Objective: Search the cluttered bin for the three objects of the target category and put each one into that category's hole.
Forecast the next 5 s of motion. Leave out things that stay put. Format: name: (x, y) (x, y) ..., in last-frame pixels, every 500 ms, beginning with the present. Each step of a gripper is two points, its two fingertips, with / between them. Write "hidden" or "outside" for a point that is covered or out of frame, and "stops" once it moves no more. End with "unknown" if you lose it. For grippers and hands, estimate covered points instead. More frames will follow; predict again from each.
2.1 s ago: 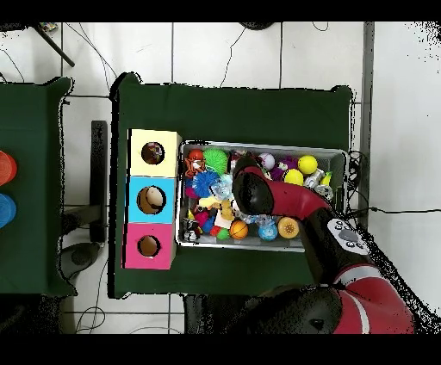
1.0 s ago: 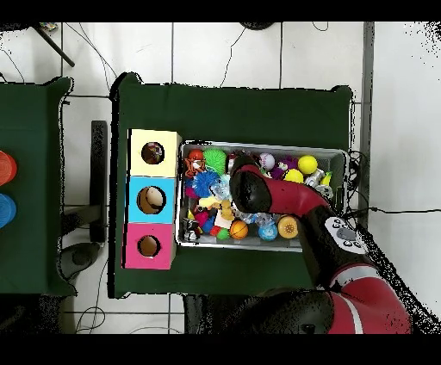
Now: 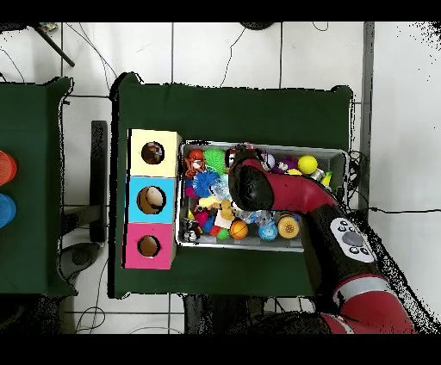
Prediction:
gripper: (243, 145)/(243, 145) (244, 143)/(244, 143) (245, 147)/(245, 147) (244, 153)/(244, 153) (245, 136)/(247, 136) (238, 137)/(252, 136) (230, 141)/(244, 140) (225, 150)/(238, 149) (228, 151)/(241, 150) (228, 153)/(242, 152) (229, 163)/(242, 162)

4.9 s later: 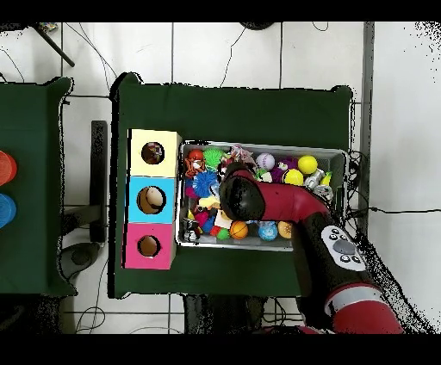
gripper: (228, 160)/(242, 159) (229, 167)/(242, 166) (233, 165)/(246, 165) (242, 161)/(255, 161) (244, 157)/(257, 158) (236, 154)/(249, 154) (224, 149)/(236, 149) (217, 150)/(230, 149) (216, 153)/(229, 152) (226, 160)/(239, 159) (236, 158)/(249, 158)

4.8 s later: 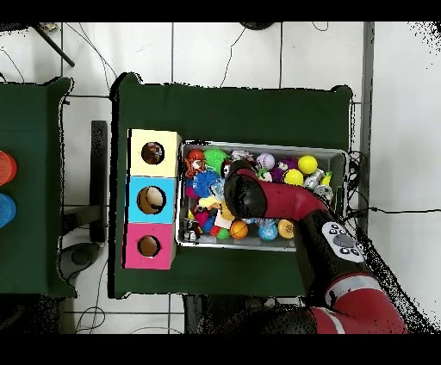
gripper: (231, 159)/(244, 158) (241, 157)/(254, 157) (232, 152)/(244, 152) (221, 150)/(234, 149) (215, 149)/(227, 148) (222, 148)/(222, 148) (218, 148)/(223, 147) (213, 149)/(226, 147) (217, 150)/(229, 148) (222, 149)/(235, 147) (225, 149)/(238, 147)

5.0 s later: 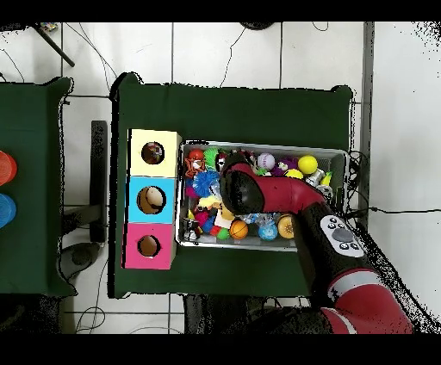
gripper: (225, 149)/(238, 147) (232, 151)/(245, 149) (241, 153)/(254, 152) (244, 157)/(256, 157) (242, 156)/(255, 155) (237, 153)/(249, 153) (243, 150)/(243, 150) (240, 150)/(240, 150) (239, 149)/(239, 149) (236, 162)/(236, 162) (236, 167)/(236, 167)

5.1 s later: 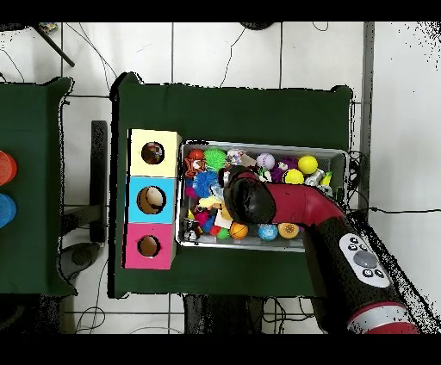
gripper: (236, 166)/(236, 166) (232, 150)/(235, 150) (220, 145)/(234, 143) (222, 145)/(236, 143) (232, 149)/(246, 148) (238, 154)/(251, 154) (238, 155)/(251, 155) (235, 156)/(248, 156) (233, 156)/(246, 156) (228, 156)/(241, 156) (225, 157)/(237, 156)

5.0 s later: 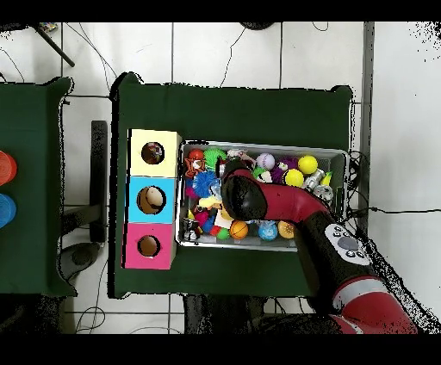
gripper: (225, 157)/(237, 156) (224, 158)/(237, 157) (227, 154)/(240, 154) (235, 156)/(248, 156) (237, 157)/(250, 156) (237, 156)/(249, 156) (235, 155)/(247, 156) (233, 153)/(235, 153) (232, 154)/(232, 154) (232, 153)/(232, 153) (233, 147)/(233, 147)

